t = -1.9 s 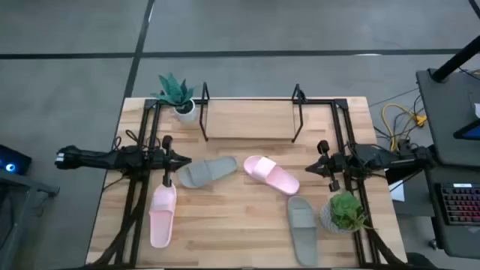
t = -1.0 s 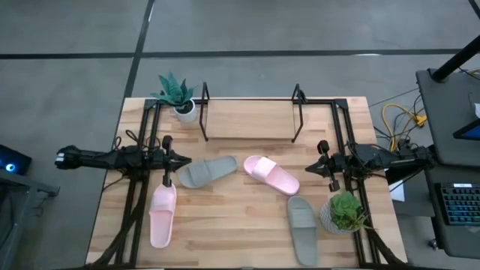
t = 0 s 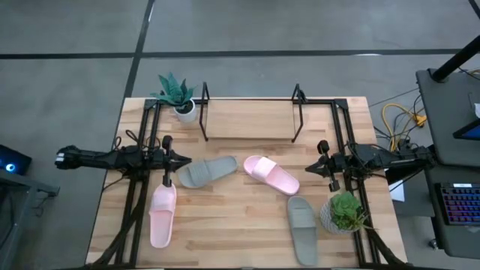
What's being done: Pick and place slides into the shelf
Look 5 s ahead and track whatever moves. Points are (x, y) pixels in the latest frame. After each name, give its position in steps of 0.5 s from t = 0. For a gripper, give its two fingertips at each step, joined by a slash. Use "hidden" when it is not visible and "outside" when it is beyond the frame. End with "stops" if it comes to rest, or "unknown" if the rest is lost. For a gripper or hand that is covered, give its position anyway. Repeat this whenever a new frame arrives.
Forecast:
robot's left gripper: (191, 161)/(191, 162) (191, 161)/(191, 162) (191, 161)/(191, 162) (191, 161)/(191, 161) (189, 152)/(189, 153) (186, 143)/(187, 148) (187, 140)/(189, 148) (189, 141)/(191, 150) stops
robot's right gripper: (305, 170)/(305, 170) (305, 170)/(305, 170) (305, 170)/(305, 170) (305, 170)/(305, 170) (305, 152)/(305, 150) (299, 152)/(301, 141) (284, 159)/(284, 149) (279, 169)/(277, 161) (273, 171)/(271, 165) (270, 169)/(268, 164) (269, 166)/(268, 166)

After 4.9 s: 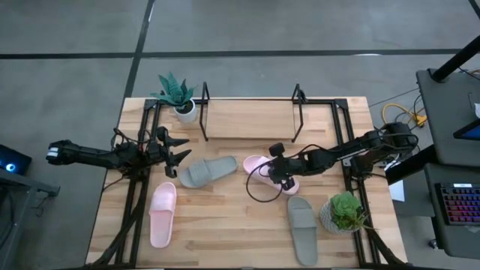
pink slide sandal: (271, 175) (264, 170) (256, 139) (266, 116) (275, 110) (279, 111) (281, 114) stops
robot's right gripper: (269, 166)/(268, 166) (262, 157)/(262, 157) (258, 127)/(258, 127) (273, 102)/(273, 102) (280, 99)/(280, 99) (282, 102)/(282, 102) (285, 103)/(286, 103) (286, 106)/(286, 106) (286, 107)/(286, 106) (285, 108)/(285, 108) (285, 111)/(287, 106)

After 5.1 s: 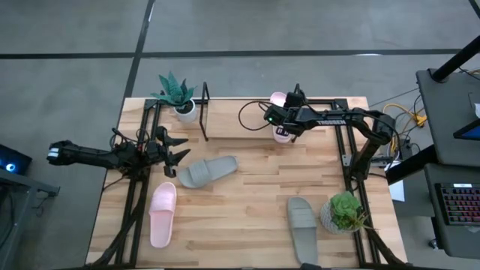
robot's left gripper: (190, 142)/(192, 150) (190, 142)/(192, 150) (190, 142)/(192, 150) (190, 142)/(192, 150) (190, 142)/(192, 150) (195, 149)/(196, 156) (187, 175)/(187, 180) (175, 197)/(175, 201) (174, 198)/(174, 203) (171, 190)/(171, 196) (167, 195)/(167, 201)
robot's right gripper: (285, 112)/(287, 106) (283, 115)/(284, 109) (273, 116)/(274, 111) (268, 148)/(268, 144) (273, 162)/(272, 158) stops

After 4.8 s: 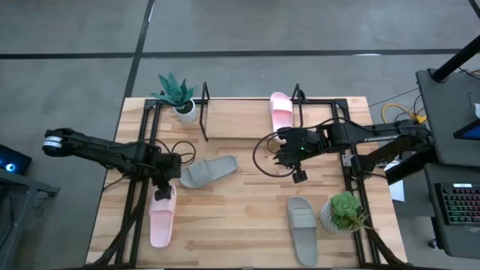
pink slide sandal: (162, 214) (161, 218) (160, 221) (160, 224) (173, 217) (195, 190) (217, 154) (229, 144) (239, 138) (242, 137) (246, 138)
robot's left gripper: (169, 192)/(169, 198) (165, 198)/(165, 203) (165, 205)/(165, 210) (163, 209)/(163, 209) (173, 205)/(173, 205) (188, 170)/(188, 170) (204, 153)/(204, 153) (217, 145)/(217, 145) (225, 141)/(225, 141) (230, 143)/(230, 143) (231, 143)/(231, 144)
robot's right gripper: (275, 163)/(274, 160) (276, 164)/(275, 161) (276, 165)/(275, 162) (276, 165)/(276, 162) (275, 159)/(275, 156) (270, 152)/(270, 149) (261, 143)/(261, 139) (262, 150)/(262, 136) (265, 145)/(266, 129) (265, 142)/(267, 129) (269, 139)/(269, 137)

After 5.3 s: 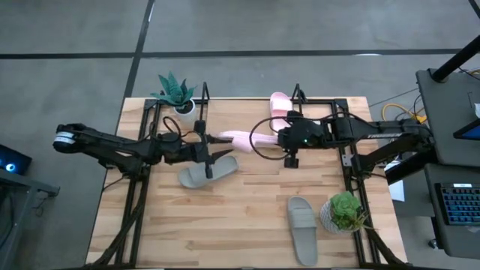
pink slide sandal: (251, 140) (258, 141) (259, 141) (258, 142) (255, 139) (250, 131) (245, 123) (250, 121) (255, 120) (257, 121) (259, 122)
robot's left gripper: (231, 141)/(232, 148) (233, 138)/(233, 146) (239, 136)/(239, 139) (244, 137)/(245, 139) (241, 131)/(241, 131) (232, 122)/(232, 122) (228, 115)/(228, 115) (228, 111)/(228, 111) (233, 114)/(233, 114) stops
robot's right gripper: (275, 142)/(275, 139) (279, 143)/(279, 141) (280, 144)/(280, 142) (280, 146)/(280, 144) (276, 145)/(277, 140) (274, 127)/(276, 116) (267, 143)/(266, 131) (266, 135)/(264, 128) (268, 131)/(266, 124) (270, 129)/(269, 122) (272, 126)/(271, 119)

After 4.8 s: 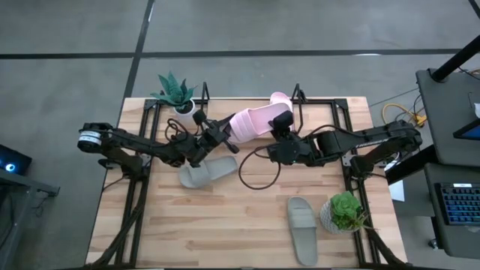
pink slide sandal: (259, 121) (260, 122) (261, 125) (261, 129) (261, 131) (260, 129) (247, 112) (239, 106) (252, 119) (256, 137) (257, 142)
robot's left gripper: (235, 115)/(235, 115) (239, 118)/(239, 118) (239, 120)/(240, 122) (239, 123)/(243, 131) (242, 129)/(244, 133) (239, 124)/(239, 124) (234, 117)/(234, 117) (226, 111)/(226, 111) (235, 120)/(235, 120) (237, 134)/(237, 134) (238, 135)/(238, 135)
robot's right gripper: (271, 129)/(269, 122) (273, 124)/(272, 117) (272, 125)/(272, 123) (274, 132)/(274, 130) (272, 132)/(272, 130) (271, 131)/(272, 125) (274, 128)/(275, 118) (276, 126)/(277, 116) (279, 127)/(280, 118) (301, 144)/(299, 133) (289, 148)/(286, 138)

